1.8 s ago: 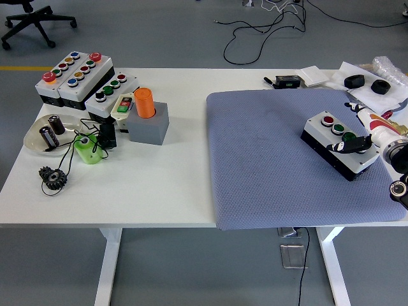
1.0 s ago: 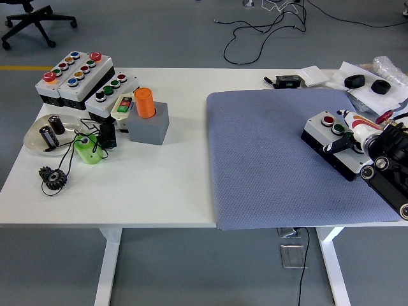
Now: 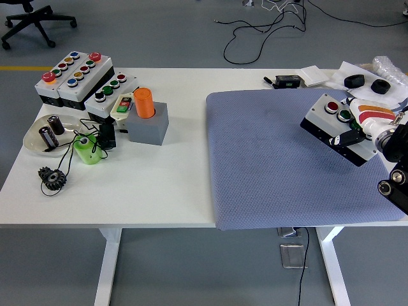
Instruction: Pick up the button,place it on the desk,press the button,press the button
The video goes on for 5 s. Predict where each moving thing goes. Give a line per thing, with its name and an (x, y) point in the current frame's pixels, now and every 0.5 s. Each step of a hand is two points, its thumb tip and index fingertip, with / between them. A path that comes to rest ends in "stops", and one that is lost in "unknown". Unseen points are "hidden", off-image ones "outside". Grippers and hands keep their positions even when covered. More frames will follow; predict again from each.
white and black four-button control box: (340, 129) (296, 157) (296, 168) (297, 174) (298, 175) stops
white five-fingered robot hand: (330, 142)/(341, 102) (289, 178)/(275, 135) (289, 187)/(274, 145) (291, 193)/(274, 152) (292, 194)/(273, 149) (292, 184)/(273, 134) (294, 141)/(283, 93) (304, 160)/(292, 155) (303, 165)/(290, 163) (303, 167)/(290, 165) (304, 168)/(291, 167)

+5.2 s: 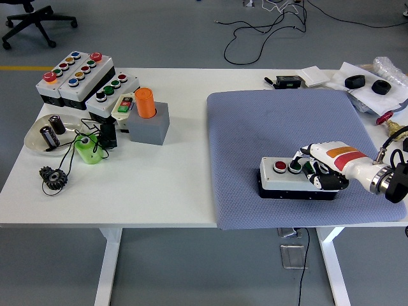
white five-fingered robot hand: (304, 168)/(292, 167) (303, 173)/(292, 172) (305, 166)/(294, 164) (296, 165)/(284, 163) (291, 166)/(279, 165) (291, 167)/(279, 167) (299, 158)/(288, 156) (330, 127)/(320, 120) (369, 106)/(373, 78) (377, 93)/(396, 62) outside

